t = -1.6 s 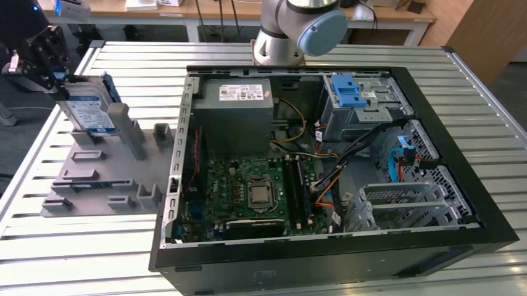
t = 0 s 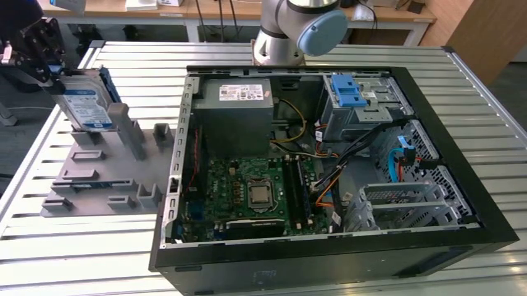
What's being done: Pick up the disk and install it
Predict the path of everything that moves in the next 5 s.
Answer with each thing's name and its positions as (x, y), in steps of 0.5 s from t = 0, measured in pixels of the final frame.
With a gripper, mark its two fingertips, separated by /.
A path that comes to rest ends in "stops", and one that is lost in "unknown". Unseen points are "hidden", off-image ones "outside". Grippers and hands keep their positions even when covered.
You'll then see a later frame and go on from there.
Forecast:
hard disk in blue caddy: (87, 99) (86, 98) (85, 96) (84, 95) (83, 93) (83, 92) (82, 91) (81, 89) (80, 88) stops
gripper: (65, 86)/(59, 96) (64, 84)/(58, 94) (63, 82)/(57, 92) (62, 81)/(56, 91) (61, 79)/(55, 89) (60, 78)/(54, 88) (59, 76)/(52, 86) (58, 75)/(51, 85) (57, 73)/(50, 83) stops

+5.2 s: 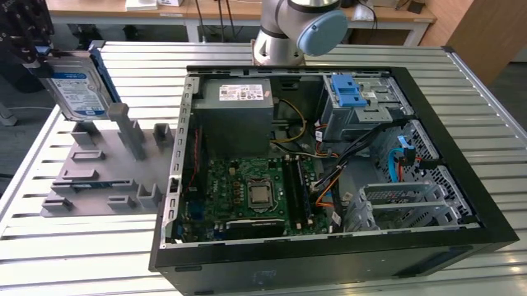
hard disk in blue caddy: (78, 85) (77, 84) (77, 83) (76, 81) (75, 80) (74, 78) (73, 77) (73, 76) (72, 75) stops
gripper: (55, 70)/(48, 80) (54, 68)/(47, 78) (53, 67)/(46, 77) (52, 65)/(44, 75) (51, 64)/(43, 74) (50, 62)/(43, 72) (49, 61)/(42, 71) (48, 60)/(41, 70) (47, 59)/(40, 68) stops

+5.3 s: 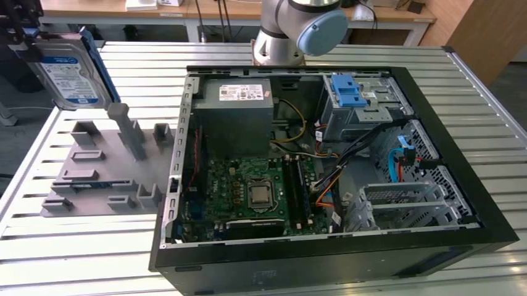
hard disk in blue caddy: (70, 72) (69, 70) (68, 68) (67, 66) (66, 64) (65, 63) (64, 61) (63, 59) (62, 57) (60, 54) (59, 51)
gripper: (44, 54)/(37, 64) (43, 53)/(36, 62) (42, 51)/(34, 61) (41, 49)/(33, 58) (39, 47)/(31, 56) (38, 45)/(30, 54) (37, 43)/(29, 52) (35, 41)/(27, 50) (34, 38)/(26, 48) (32, 36)/(24, 45) (30, 32)/(21, 42)

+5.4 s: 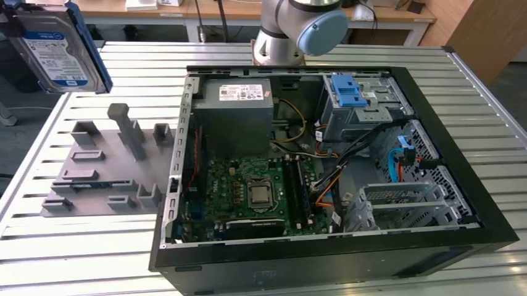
hard disk in blue caddy: (58, 49) (56, 47) (54, 44) (53, 41) (51, 38) (49, 35) (47, 31) (45, 28) (42, 23) (39, 17) (37, 13)
gripper: (28, 30)/(19, 39) (26, 27)/(17, 36) (24, 24)/(15, 33) (22, 20)/(13, 30) (20, 17)/(10, 26) (17, 13)/(8, 23) (15, 9)/(5, 19) (12, 5)/(2, 14) outside outside outside

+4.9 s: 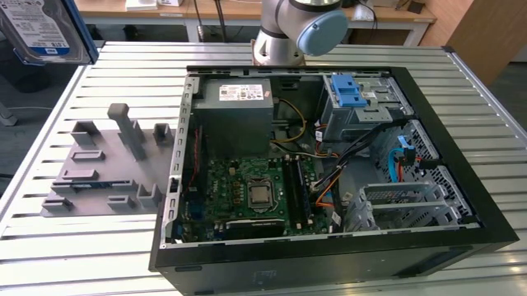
hard disk in blue caddy: (37, 13) (36, 13) (37, 13) (39, 16) (44, 18) (54, 20) (64, 23) (72, 24) (79, 26) (87, 29) (94, 31)
gripper: outside outside outside outside outside outside/(11, 4) outside/(23, 6) outside/(31, 8) (48, 0)/(38, 10) (55, 2)/(46, 12) (62, 4)/(53, 15)

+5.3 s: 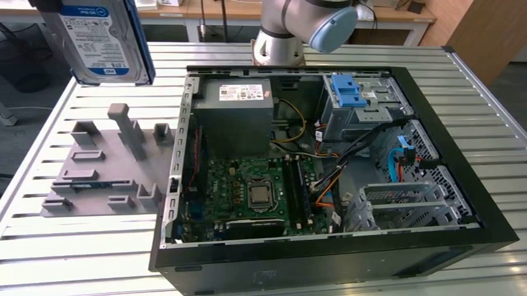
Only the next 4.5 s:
hard disk in blue caddy: (98, 32) (106, 34) (113, 37) (121, 39) (128, 41) (135, 43) (143, 46) (151, 48) (160, 50) (167, 52)
gripper: (66, 6)/(57, 16) (72, 8)/(64, 18) (80, 10)/(71, 21) (88, 12)/(80, 23) (96, 14)/(88, 25) (104, 16)/(97, 27) (112, 18)/(105, 30) (120, 20)/(114, 32) (129, 22)/(123, 34) (138, 24)/(133, 36)

